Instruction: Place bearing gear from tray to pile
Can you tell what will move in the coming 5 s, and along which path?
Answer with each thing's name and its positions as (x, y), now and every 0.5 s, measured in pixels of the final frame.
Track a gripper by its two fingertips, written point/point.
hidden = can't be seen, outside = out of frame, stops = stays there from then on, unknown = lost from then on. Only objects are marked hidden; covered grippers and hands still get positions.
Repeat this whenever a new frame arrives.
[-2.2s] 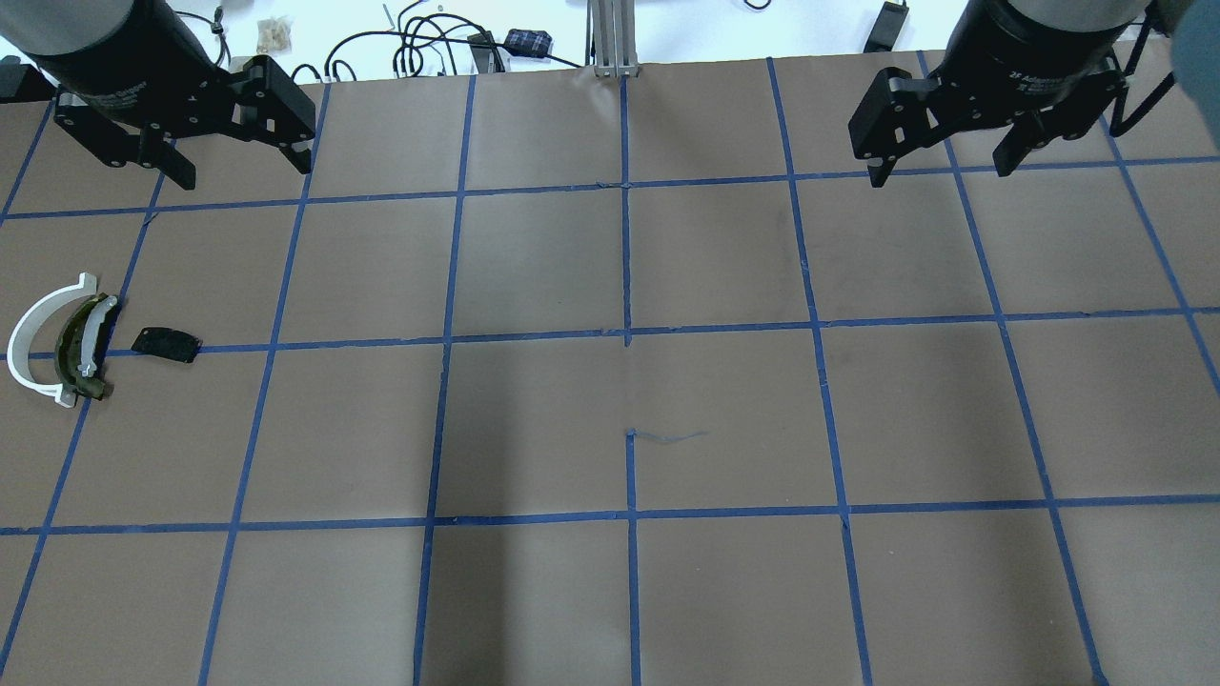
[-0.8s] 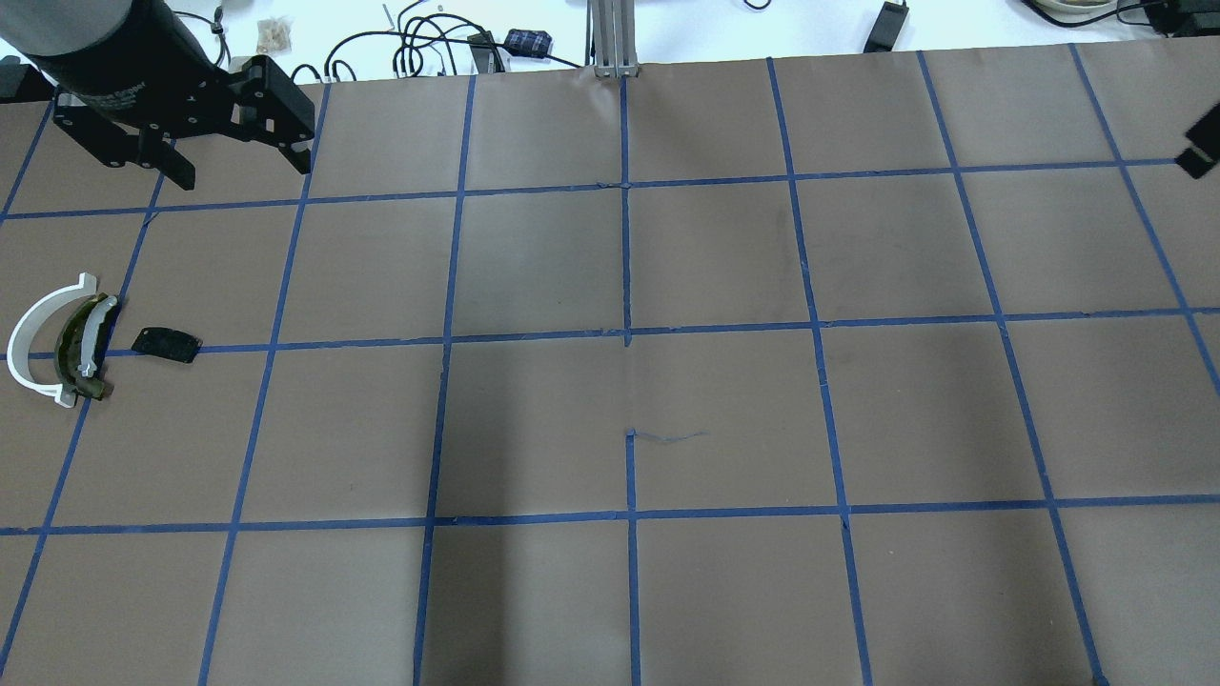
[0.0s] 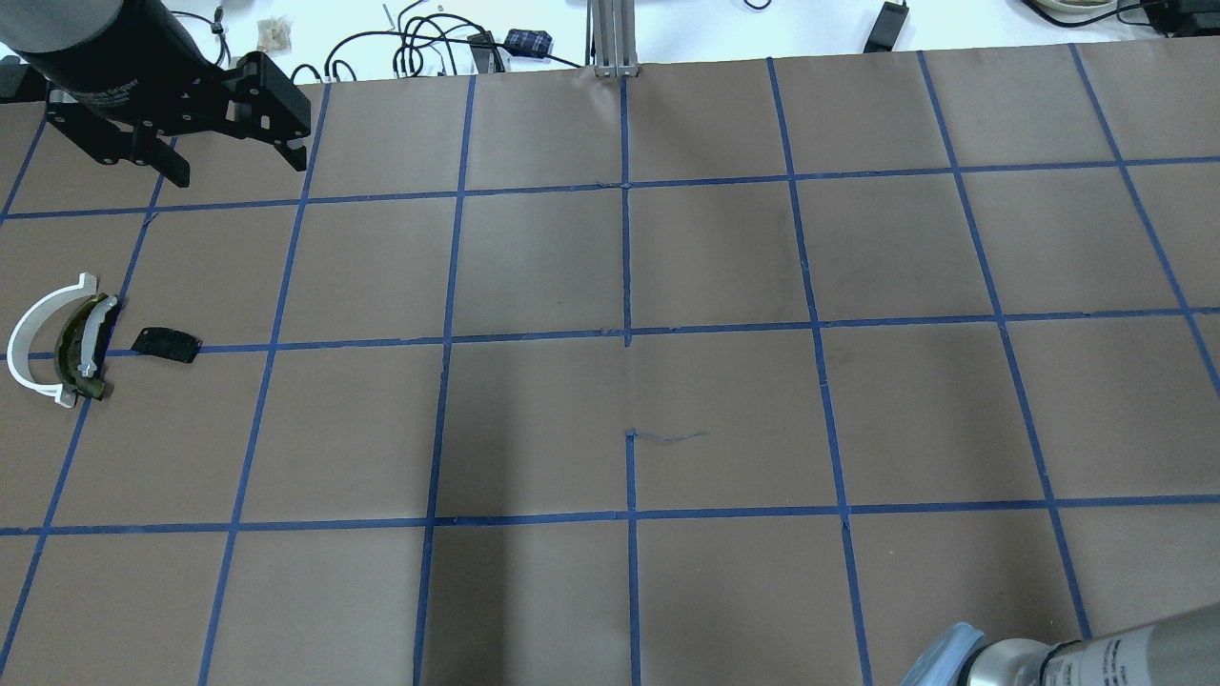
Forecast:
small black bearing gear: hidden hidden hidden hidden hidden hidden hidden hidden (1169, 219) (981, 254) (748, 298)
robot's right gripper: outside outside outside outside outside outside outside outside outside (937, 223)/(961, 222) (710, 300)/(730, 302)

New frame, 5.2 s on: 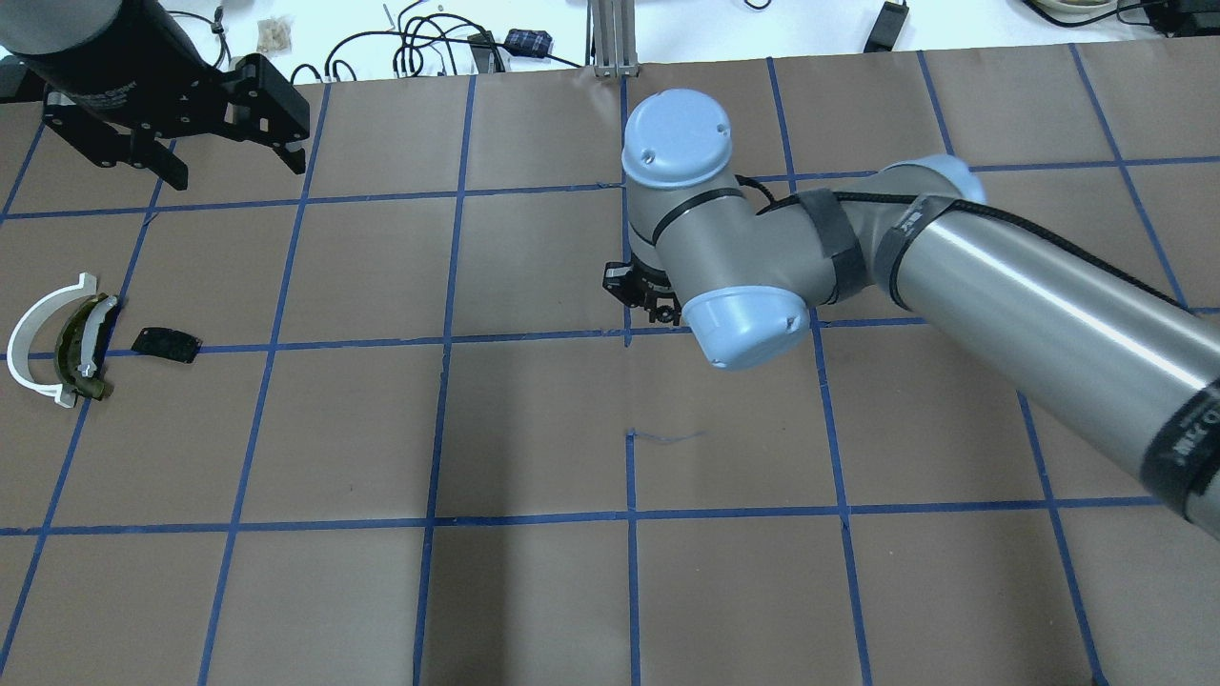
small black bearing gear: (660, 314) (645, 330) stops
robot's left gripper: (190, 180)/(297, 164) (189, 180)/(297, 164) (189, 179)/(297, 164) (188, 179)/(296, 164) (190, 180)/(298, 165) (187, 186)/(296, 170) (200, 200)/(307, 183) (411, 235)/(498, 214) (553, 294)/(624, 274) (596, 312)/(660, 296) (604, 331)/(666, 318)
robot's right gripper: (665, 317)/(684, 319) (660, 301)/(695, 303) (850, 224)/(934, 208) (1170, 239)/outside outside outside outside outside outside outside outside

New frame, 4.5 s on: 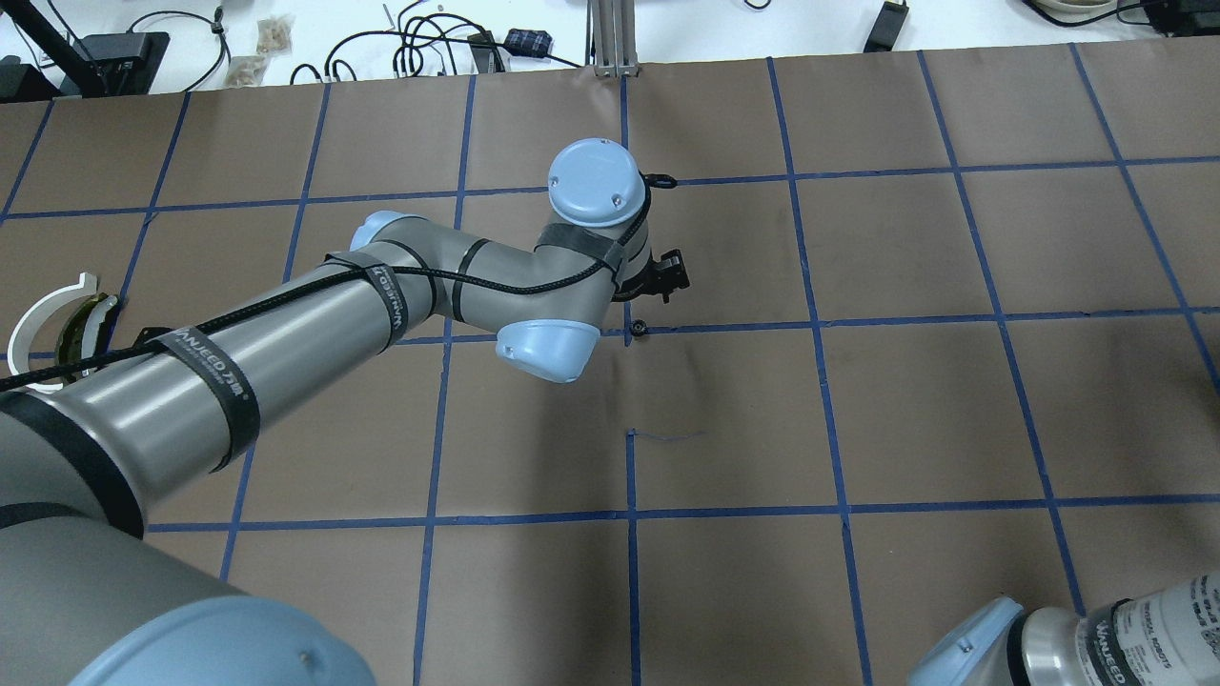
small black bearing gear: (639, 328) (639, 328) (639, 328) (639, 328) (602, 301) (465, 279) (331, 293) (219, 334) (160, 369) (153, 399) (151, 408)
small black bearing gear: hidden hidden hidden hidden hidden hidden hidden (1004, 286) (749, 268) (632, 282) (612, 337)
robot's left gripper: (596, 313)/(660, 296) (604, 331)/(666, 318) (622, 333)/(657, 327) (626, 331)/(648, 327) (602, 305)/(619, 304) (479, 277)/(496, 276) (328, 292)/(346, 292) (222, 333)/(239, 332) (144, 373)/(161, 372) (113, 393)/(148, 391) (103, 364)/(157, 362)
robot's right gripper: outside outside outside outside outside outside outside (1022, 284)/(1029, 268) (700, 272)/(716, 260) (609, 289)/(627, 279) (596, 298)/(646, 270)

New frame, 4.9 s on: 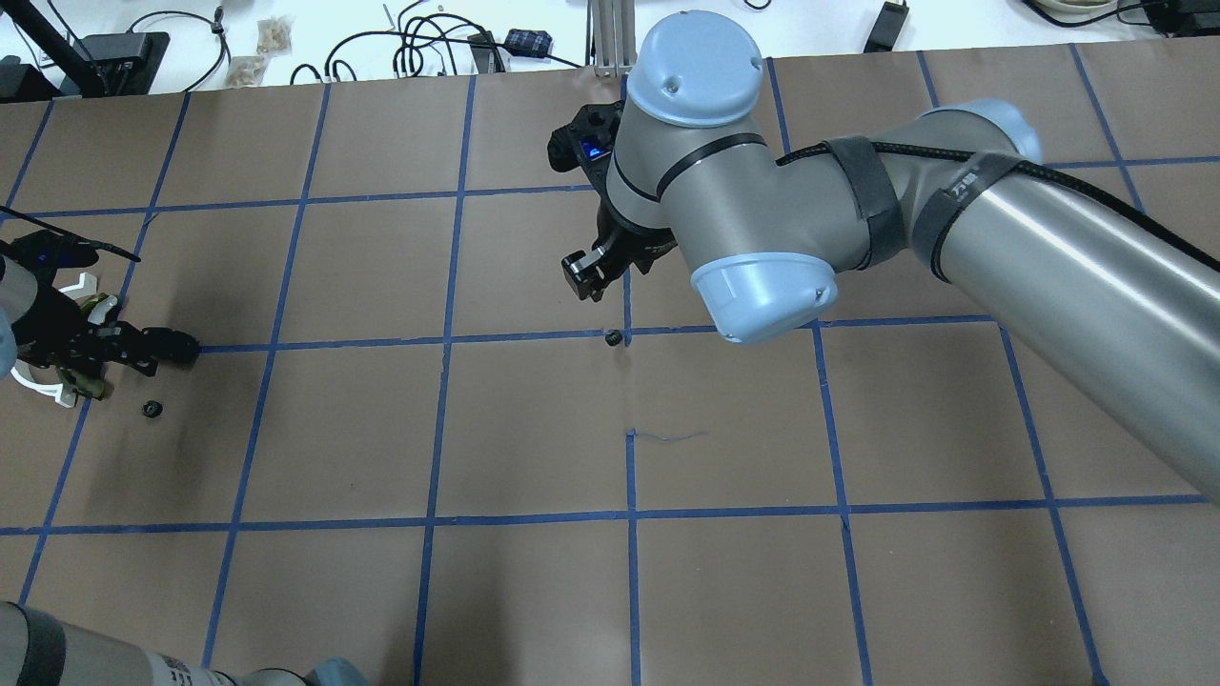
small black bearing gear: (614, 337) (606, 333) (599, 330) (599, 330) (599, 330) (598, 328) (595, 323) (593, 318) (552, 299) (375, 295) (256, 343)
robot's left gripper: (99, 372)/(153, 369) (164, 313)/(225, 306) (311, 273)/(376, 261) (473, 275)/(536, 257) (556, 318)/(613, 300) (569, 329)/(617, 314) (576, 335)/(613, 323) (587, 333)/(608, 329) (553, 303)/(575, 300) (373, 298)/(396, 298) (214, 355)/(235, 357)
robot's right gripper: (598, 297)/(643, 272) (611, 286)/(680, 245) (774, 248)/(865, 205) (860, 187)/(975, 160) (858, 177)/(972, 156) (841, 110)/(948, 92) (836, 101)/(943, 92) (838, 107)/(944, 99) (839, 107)/(946, 99) (836, 110)/(942, 100) (834, 116)/(939, 107)

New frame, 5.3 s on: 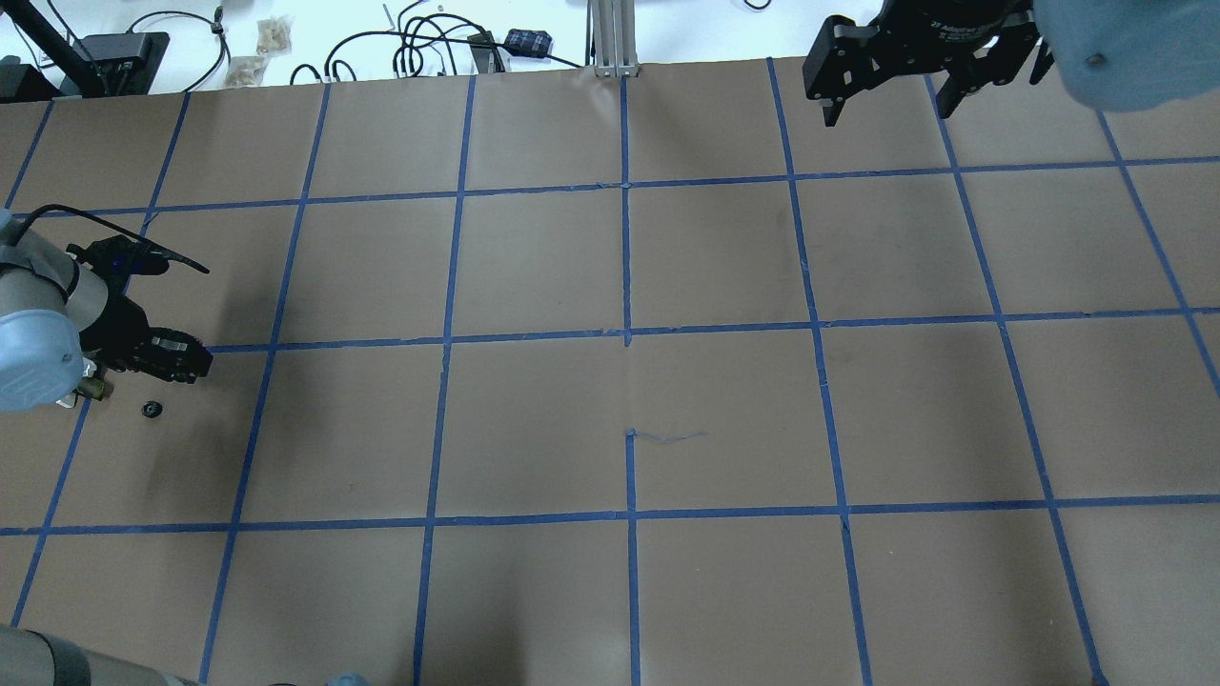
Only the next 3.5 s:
small black bearing gear: (179, 375) (172, 382) (164, 395) stops
robot's left gripper: (180, 377)/(201, 378) (168, 384)/(189, 385) (156, 397)/(176, 397) (152, 396)/(178, 396) (126, 366)/(194, 365) (121, 270)/(209, 262) (242, 229)/(342, 223) (259, 218)/(362, 213)

